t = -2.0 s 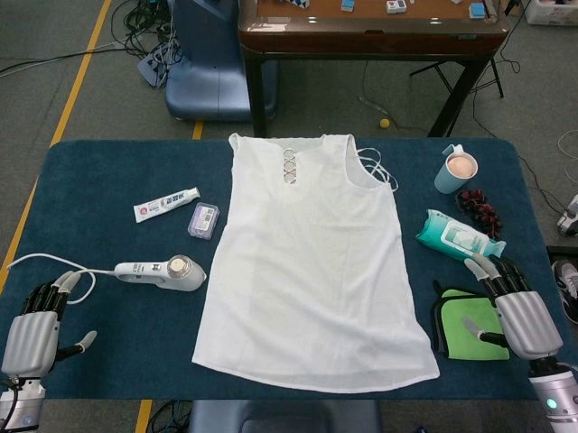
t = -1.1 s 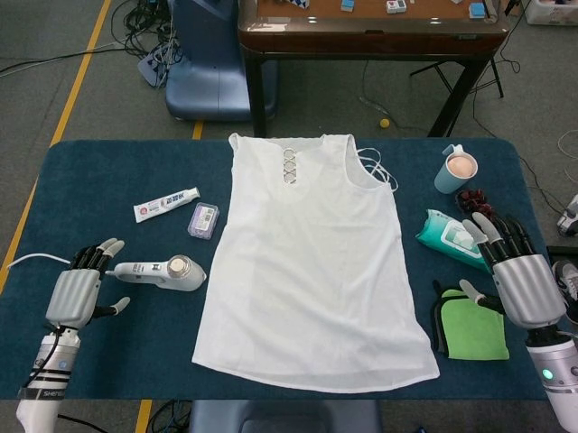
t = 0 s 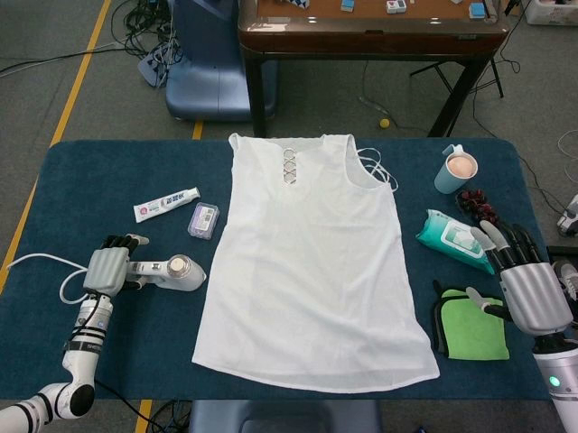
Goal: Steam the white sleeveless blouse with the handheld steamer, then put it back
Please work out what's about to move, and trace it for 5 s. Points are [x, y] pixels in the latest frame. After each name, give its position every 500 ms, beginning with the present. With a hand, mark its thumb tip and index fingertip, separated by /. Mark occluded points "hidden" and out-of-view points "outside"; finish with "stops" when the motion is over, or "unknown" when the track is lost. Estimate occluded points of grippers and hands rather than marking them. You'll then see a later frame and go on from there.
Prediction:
white handheld steamer: [164, 273] [165, 272] [168, 268] [171, 264] [177, 261] [193, 263] [223, 272] [247, 282] [242, 283] [218, 275] [204, 272]
left robot hand: [145, 279]/[148, 241] [150, 278]/[158, 241] [157, 273]/[162, 248] [161, 268]/[161, 250] [166, 265]/[165, 247] [180, 266]/[181, 248] [209, 274]/[211, 254] [234, 283]/[238, 264] [234, 283]/[238, 265] [207, 277]/[210, 259] [192, 275]/[195, 256]
right robot hand: [468, 289]/[472, 229] [472, 291]/[477, 231] [475, 293]/[480, 233] [470, 298]/[471, 237] [445, 313]/[435, 259] [406, 329]/[383, 292] [379, 340]/[348, 314] [368, 343]/[338, 320] [369, 346]/[339, 324] stops

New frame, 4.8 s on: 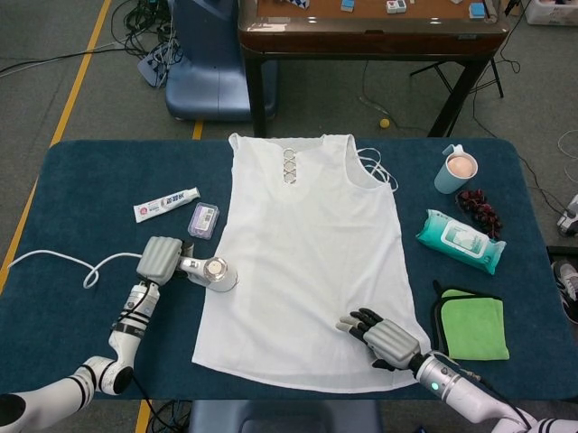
white handheld steamer: [199, 270] [212, 275] [236, 307] [216, 300] [196, 286] [212, 278] [256, 286] [259, 283] [243, 274] [224, 266] [200, 261]
left robot hand: [187, 273]/[191, 254] [200, 277]/[202, 259] [225, 308]/[229, 288] [206, 302]/[209, 283] [184, 289]/[187, 270] [201, 281]/[204, 261] [245, 288]/[248, 269] [251, 284]/[256, 266] [233, 278]/[237, 258] [214, 272]/[217, 252] [190, 268]/[193, 248]

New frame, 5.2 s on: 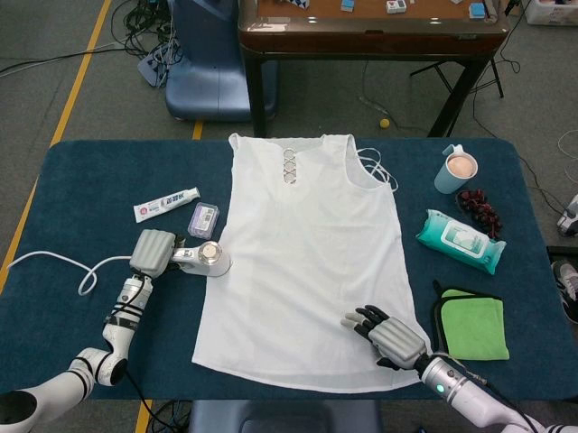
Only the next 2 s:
white handheld steamer: [190, 259] [164, 257] [167, 267] stops
left robot hand: [180, 266]/[182, 247] [155, 266]/[154, 246] [157, 277]/[163, 251] [154, 280]/[157, 231] [126, 283]/[119, 229]
right robot hand: [372, 345]/[341, 322] [376, 325]/[344, 299] [395, 299]/[368, 267] [410, 288]/[385, 252] [436, 283]/[416, 246]

